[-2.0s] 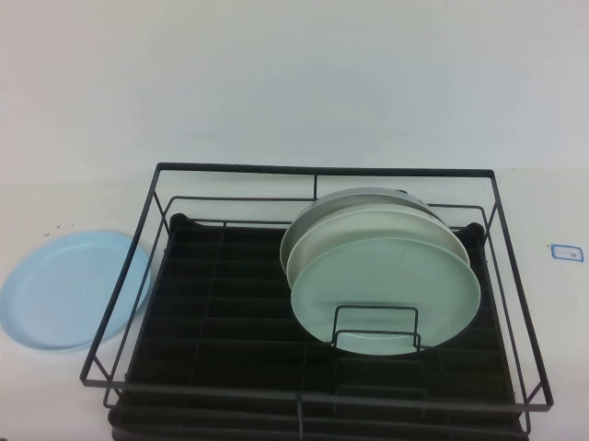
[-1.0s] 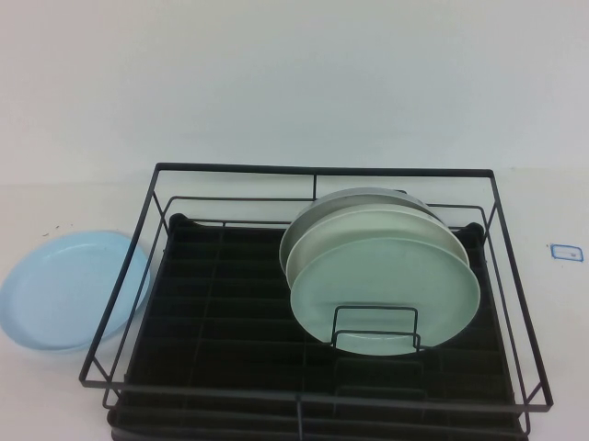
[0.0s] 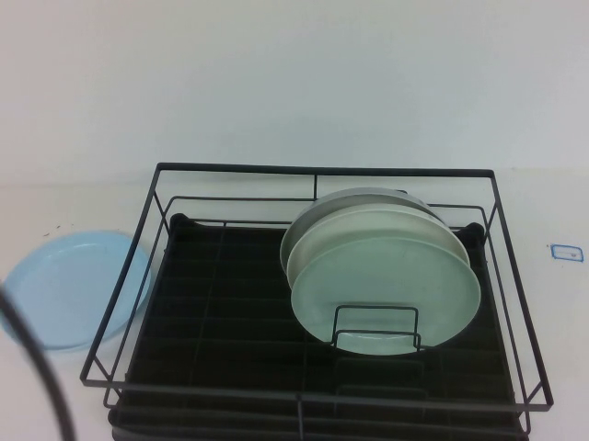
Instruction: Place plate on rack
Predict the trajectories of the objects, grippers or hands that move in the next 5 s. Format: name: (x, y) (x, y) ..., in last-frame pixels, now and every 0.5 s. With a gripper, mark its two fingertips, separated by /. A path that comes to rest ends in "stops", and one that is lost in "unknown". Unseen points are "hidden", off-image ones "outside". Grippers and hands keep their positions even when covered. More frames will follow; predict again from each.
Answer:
light blue plate: (75, 290) (75, 290) (75, 290) (75, 290) (75, 290) (75, 291) (80, 268) (114, 150) (172, 134) (269, 272) (332, 259)
robot's left gripper: outside outside outside outside outside outside/(16, 300) outside/(0, 308) outside (84, 120)/(84, 120) (133, 232)/(134, 232) (185, 215)/(186, 215)
robot's right gripper: outside outside outside outside outside outside outside outside (566, 251)/(566, 251) (515, 274)/(514, 254) (500, 227)/(500, 210)

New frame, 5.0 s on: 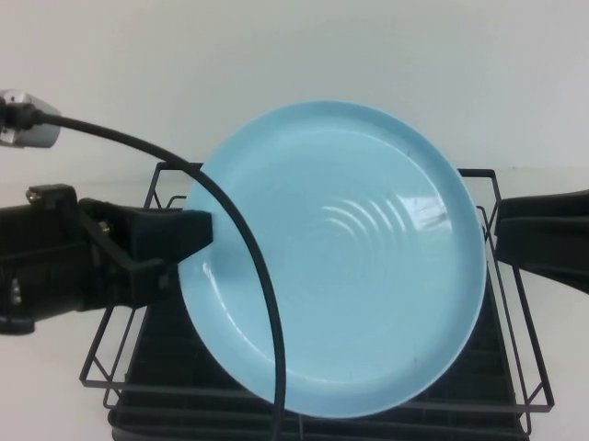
light blue plate: (332, 259) (344, 249) (373, 261) (391, 244) (414, 229) (437, 214) (484, 228) (540, 255) (470, 225) (407, 219) (390, 241)
robot's left gripper: (185, 215)/(186, 215) (201, 210)/(202, 210) (232, 219)/(233, 219) (256, 211)/(259, 212) (319, 186)/(346, 190) (267, 46)/(290, 24) outside outside outside outside outside
robot's right gripper: (500, 227)/(500, 210) (503, 210)/(497, 194) (476, 210)/(474, 201) (476, 192)/(477, 189) (467, 236)/(468, 231) (507, 192)/(510, 188) outside outside (578, 186)/(581, 181) (487, 168)/(490, 164) (469, 192)/(472, 188)

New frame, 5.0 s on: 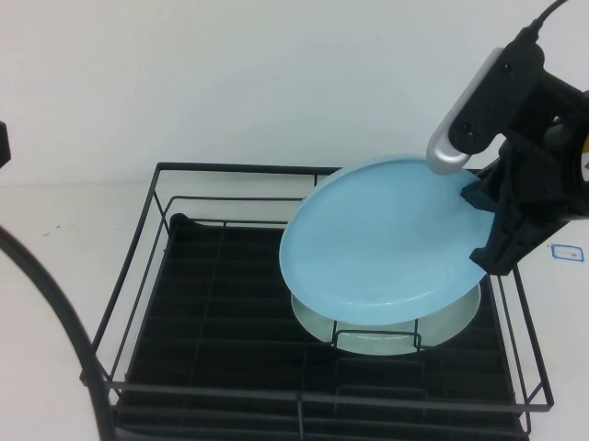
light blue plate: (390, 241) (405, 236) (410, 231) (406, 225) (402, 219) (370, 225) (370, 243) (370, 250) (369, 254) (368, 260) (371, 278)
black wire dish rack: (319, 305) (321, 303) (321, 301) (322, 298) (322, 294) (322, 294) (322, 294) (322, 294) (322, 293) (322, 293) (321, 288)
green plate: (386, 296) (387, 293) (387, 289) (385, 284) (384, 279) (384, 278) (384, 278) (382, 277) (380, 276) (378, 274) (375, 271)
cream plate: (378, 266) (379, 264) (379, 261) (378, 257) (377, 253) (376, 253) (376, 253) (376, 252) (376, 251) (376, 250) (375, 245)
gray plate: (368, 251) (369, 249) (369, 246) (368, 243) (366, 239) (366, 239) (366, 239) (366, 238) (366, 238) (366, 237) (364, 232)
robot's right gripper: (469, 192)/(472, 188) (469, 203)/(471, 199) (489, 174)/(491, 172) (469, 191)/(471, 188) (470, 158)/(472, 156) (425, 152)/(426, 150) (427, 176)/(428, 174) (447, 143)/(449, 141) (446, 170)/(447, 169) (420, 195)/(421, 194) (421, 225)/(422, 223)

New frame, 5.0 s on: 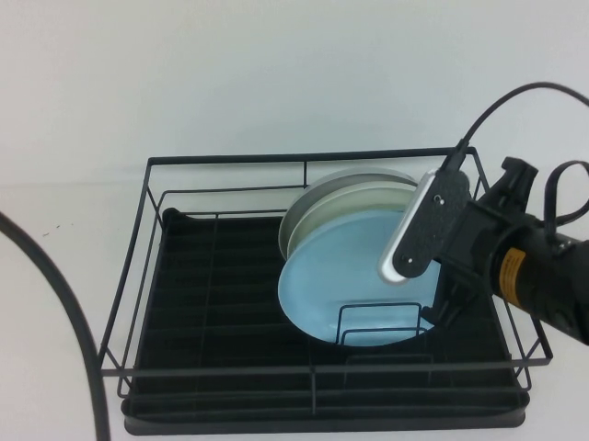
robot's right gripper: (421, 222)/(422, 221) (426, 237)/(429, 231) (414, 247)/(441, 208) (432, 184)/(471, 140) (541, 83)/(549, 76) outside outside outside outside outside outside

